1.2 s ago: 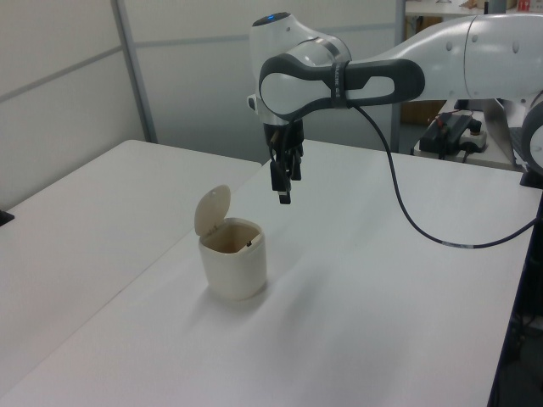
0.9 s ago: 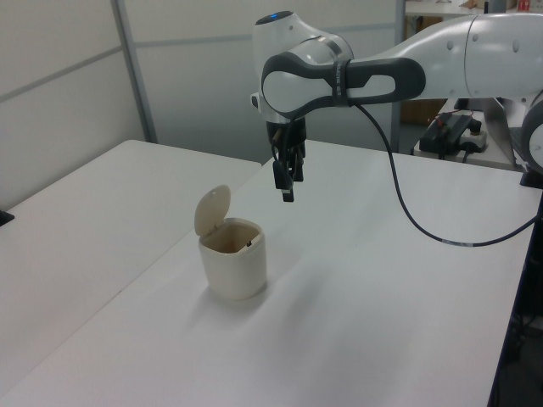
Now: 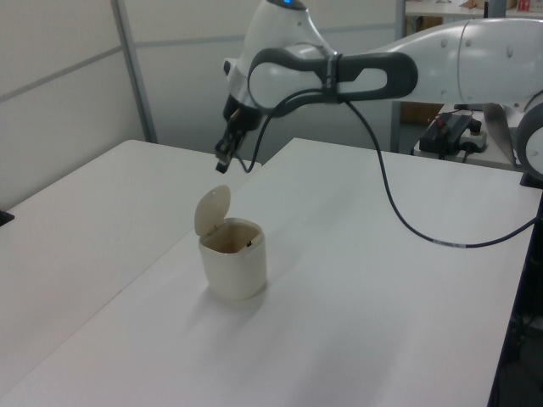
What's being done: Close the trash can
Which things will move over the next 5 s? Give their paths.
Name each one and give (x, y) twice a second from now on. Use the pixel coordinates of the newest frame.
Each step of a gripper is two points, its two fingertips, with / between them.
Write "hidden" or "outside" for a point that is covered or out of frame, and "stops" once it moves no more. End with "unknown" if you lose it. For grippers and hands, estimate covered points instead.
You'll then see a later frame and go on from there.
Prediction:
small cream trash can: (232, 251) (232, 251) (232, 252) (233, 256) (232, 261) stops
gripper: (223, 170)/(222, 170) (194, 196)/(194, 197) (208, 204)/(207, 205) (237, 221)/(237, 221) (241, 232)/(241, 232) (237, 235)/(237, 235) (227, 238)/(227, 238) (224, 249)/(224, 249) (228, 235)/(227, 237) (268, 180)/(261, 193) (294, 162)/(283, 185)

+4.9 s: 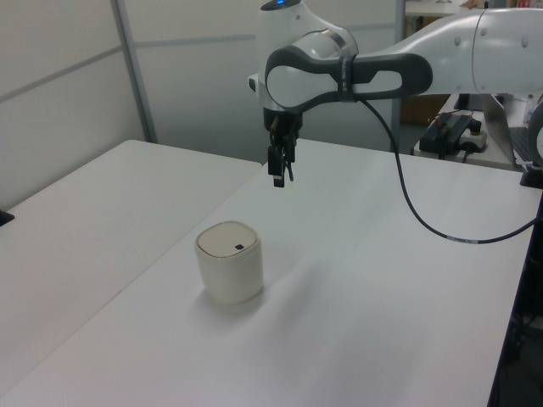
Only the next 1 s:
gripper: (289, 162)/(279, 185) (302, 170)/(291, 191) (300, 171)/(287, 192)

